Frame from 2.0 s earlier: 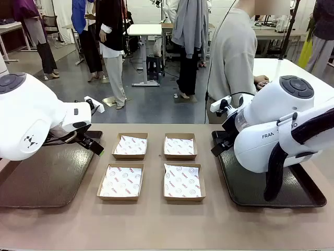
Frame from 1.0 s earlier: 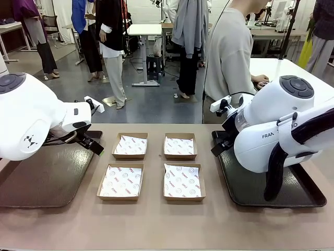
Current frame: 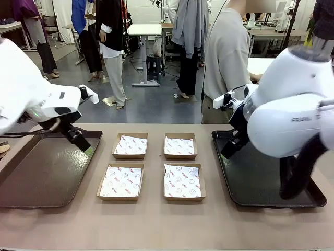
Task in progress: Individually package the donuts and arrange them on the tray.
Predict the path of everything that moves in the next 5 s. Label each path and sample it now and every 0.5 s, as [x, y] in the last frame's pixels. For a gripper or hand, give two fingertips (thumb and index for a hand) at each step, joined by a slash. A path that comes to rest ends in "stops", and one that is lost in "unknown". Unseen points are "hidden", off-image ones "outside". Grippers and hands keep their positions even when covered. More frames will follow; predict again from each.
small black serving tray: hidden [266, 78] [254, 83] [236, 88] [209, 90] [181, 93] [158, 95] [155, 100] [151, 104] [151, 105] [155, 102]
red glazed donut: hidden [260, 78] [242, 80] [219, 82] [195, 83] [171, 84] [151, 85] [146, 89] [140, 93] [139, 94] [144, 92]
yellow glazed donut: hidden hidden hidden [232, 87] [202, 89] [172, 90] [146, 93] [142, 98] [139, 103] [138, 105] [142, 102]
dark donut with pink and white sprinkles: hidden [259, 73] [248, 76] [233, 79] [212, 82] [192, 85] [174, 88] [170, 91] [166, 93] [165, 94] [169, 92]
brown chocolate donut: hidden [275, 73] [264, 78] [248, 84] [219, 88] [191, 91] [169, 95] [166, 99] [164, 104] [164, 105] [168, 103]
hand on the left: outside [261, 85]/[262, 90] [239, 86]/[238, 90] [212, 86]/[209, 90] [183, 86]/[180, 89] [155, 87]/[151, 89] [131, 88]/[127, 89] [124, 93]/[120, 94] [118, 98]/[113, 99] [116, 100]/[111, 102] [121, 98]/[116, 100]
hand on the right: [264, 79]/[267, 79] [265, 71]/[268, 71] [260, 74]/[264, 75] [252, 80]/[256, 81] [230, 85]/[235, 87] [209, 90]/[213, 93] [192, 94]/[196, 98] [190, 97]/[194, 100] [188, 100]/[192, 103] [188, 101]/[192, 103] [191, 100]/[195, 102]
robot's left gripper: [87, 154]/[72, 139] [65, 168]/[52, 152] [71, 165]/[58, 153] [62, 130]/[61, 143] [16, 114]/[27, 138] outside/[9, 150] outside/[6, 153] stops
robot's right gripper: [243, 145]/[226, 159] [261, 150]/[243, 167] [255, 150]/[237, 162] [272, 135]/[267, 124] [304, 146]/[315, 125] [319, 153]/[326, 133] stops

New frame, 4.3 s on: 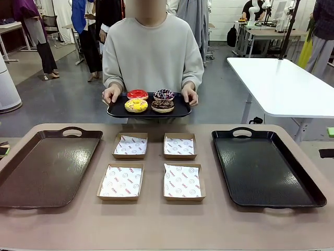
small black serving tray: [149, 106] [154, 104] [158, 101] [162, 99] [165, 98] stops
red glazed donut: [137, 95] [142, 93] [146, 90] [151, 88] [153, 88] stops
yellow glazed donut: [136, 106] [141, 103] [145, 100] [150, 98] [152, 97] stops
dark donut with pink and white sprinkles: [164, 95] [168, 93] [172, 91] [175, 89] stops
brown chocolate donut: [163, 106] [167, 104] [171, 101] [175, 99] [177, 99] stops
hand on the left: [114, 101]/[109, 102] [119, 99]/[114, 101] [125, 96]/[119, 99] [129, 95]/[124, 97] [131, 94]/[126, 96] stops
hand on the right: [187, 101]/[191, 104] [190, 100]/[194, 103] [193, 99]/[197, 101] [195, 98]/[200, 100] [198, 99]/[202, 100] [198, 98]/[203, 100] stops
robot's left gripper: outside/[7, 153] outside/[7, 153] outside/[7, 153] [2, 126]/[10, 151] [72, 108]/[61, 127] [113, 124]/[93, 130] [121, 143]/[100, 142] [123, 143]/[103, 142] [122, 144]/[103, 142] [122, 144]/[102, 141] [127, 142]/[106, 141]

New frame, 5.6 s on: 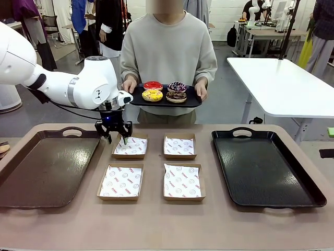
red glazed donut: [153, 86] [153, 85] [153, 85] [152, 85] [153, 83] [151, 82] [147, 80] [143, 80] [139, 92] [134, 104] [132, 109]
paper-lined cardboard box: [130, 146] [130, 146] [129, 146] [127, 126] [128, 108] stops
hand on the left: [131, 92]/[127, 94] [131, 92]/[127, 94] [131, 91]/[127, 93] [131, 90]/[126, 92] [138, 79]/[130, 85] [139, 77]/[136, 83] [138, 77]/[143, 81] [136, 78]/[146, 81] [133, 84]/[137, 86] [131, 89]/[128, 92] [128, 91]/[124, 94]
robot's left gripper: [126, 143]/[111, 143] [120, 145]/[115, 144] [116, 143]/[116, 143] [112, 120]/[112, 120] [113, 99]/[113, 99] stops

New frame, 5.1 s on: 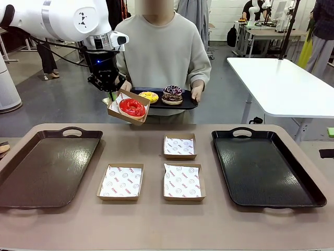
small black serving tray: [161, 98] [160, 99] [160, 96] [164, 94] stops
red glazed donut: [132, 109] [131, 108] [106, 104] [75, 110] [60, 122] [58, 124] [58, 126] [59, 130] [61, 136] [61, 136] [65, 139]
yellow glazed donut: [148, 97] [147, 98] [148, 95] [152, 93] stops
dark donut with pink and white sprinkles: [173, 91] [171, 92] [172, 89] [176, 87] stops
brown chocolate donut: [172, 99] [171, 99] [172, 96] [176, 94] stops
paper-lined cardboard box: [129, 107] [128, 107] [103, 101] [70, 108] [56, 120] [53, 122] [53, 124] [54, 127] [56, 134] [57, 134] [61, 137]
hand on the left: [128, 91]/[124, 94] [127, 91]/[123, 94] [127, 93]/[122, 94] [131, 90]/[126, 93] stops
hand on the right: [194, 98]/[198, 101] [192, 99]/[196, 102] [193, 96]/[197, 99] [197, 94]/[201, 96] [199, 93]/[202, 95] [199, 93]/[202, 95] [199, 93]/[203, 95] [200, 93]/[203, 95] outside outside outside
robot's left gripper: [113, 99]/[113, 99] [112, 99]/[112, 99] [88, 94]/[88, 94] [54, 101]/[54, 101] [38, 114]/[38, 114] [37, 116]/[37, 116] [37, 116]/[37, 116] [38, 122]/[37, 122] [40, 128]/[40, 128] [41, 128]/[41, 128] [46, 133]/[45, 133]
robot's right gripper: [320, 153]/[327, 133] [318, 151]/[322, 131] [276, 114]/[264, 93] [233, 109]/[212, 97] [216, 116]/[194, 112] [215, 117]/[193, 113] [215, 117]/[193, 113] [214, 125]/[191, 123] [205, 132]/[184, 131] [205, 132]/[183, 130] [206, 136]/[185, 135]

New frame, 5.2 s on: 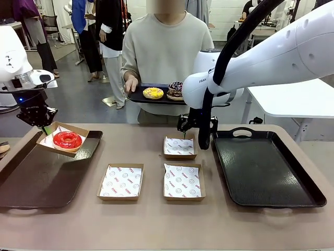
red glazed donut: [67, 141] [71, 144] [73, 144] [76, 144] [80, 143] stops
paper-lined cardboard box: [63, 139] [67, 142] [68, 142] [72, 142] [76, 142] [77, 143] stops
paper-lined cardboard box: [180, 146] [180, 146] [180, 146] [180, 146] [180, 146] [181, 146] [181, 146] [181, 141] [179, 128] [178, 116] [179, 111]
hand on the left: [133, 90]/[128, 93] [133, 91]/[128, 93] [133, 92]/[128, 93] [133, 92]/[128, 93] [133, 92]/[128, 94] [133, 92]/[128, 93] [133, 91]/[128, 93] [134, 91]/[128, 93] [133, 92]/[127, 93] [133, 92]/[127, 94] [151, 85]/[154, 80]
robot's left gripper: [48, 134]/[47, 134] [51, 138]/[51, 138] [53, 137]/[53, 137] [60, 137]/[59, 137] [62, 137]/[62, 137] [71, 135]/[52, 136] [71, 135]/[52, 136] [71, 134]/[50, 136] [73, 127]/[52, 132] [26, 103]/[16, 123] outside
robot's right gripper: [206, 139]/[184, 138] [205, 145]/[184, 144] [206, 145]/[186, 144] [207, 146]/[186, 145] [207, 147]/[186, 146] [199, 148]/[193, 148] [196, 149]/[194, 148] [195, 148]/[195, 148] [192, 142]/[192, 142] [195, 116]/[194, 116] [196, 107]/[195, 107]

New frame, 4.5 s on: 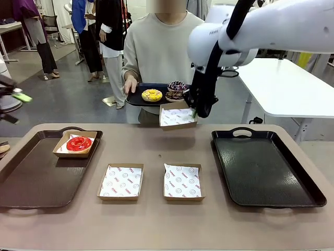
dark donut with pink and white sprinkles: [177, 87] [176, 87] [176, 88] [173, 84] [172, 86] [179, 106] [180, 106] [180, 106] [181, 105] [204, 107] [242, 112]
paper-lined cardboard box: [178, 116] [179, 111] [179, 108] [178, 107] [178, 108] [178, 109] [179, 108] [179, 109] [181, 108] [208, 109] [247, 114]
hand on the left: [133, 92]/[127, 94] [151, 85]/[154, 80] [164, 85]/[173, 80] [166, 87]/[175, 87] [164, 90]/[174, 90] [165, 106]/[175, 105] [146, 83]/[155, 76] [135, 90]/[137, 89] [126, 96]/[122, 98] [126, 93]/[122, 96] [130, 92]/[126, 95]
robot's left gripper: [26, 103]/[16, 123] outside outside outside outside outside outside outside outside [0, 104]/outside [40, 109]/[25, 124]
robot's right gripper: [195, 116]/[194, 116] [196, 107]/[195, 107] [196, 108]/[196, 108] [196, 107]/[195, 107] [196, 107]/[195, 107] [196, 107]/[195, 107] [196, 107]/[195, 107] [196, 107]/[195, 107] [196, 107]/[195, 107] [225, 101]/[225, 101] [267, 117]/[267, 117]

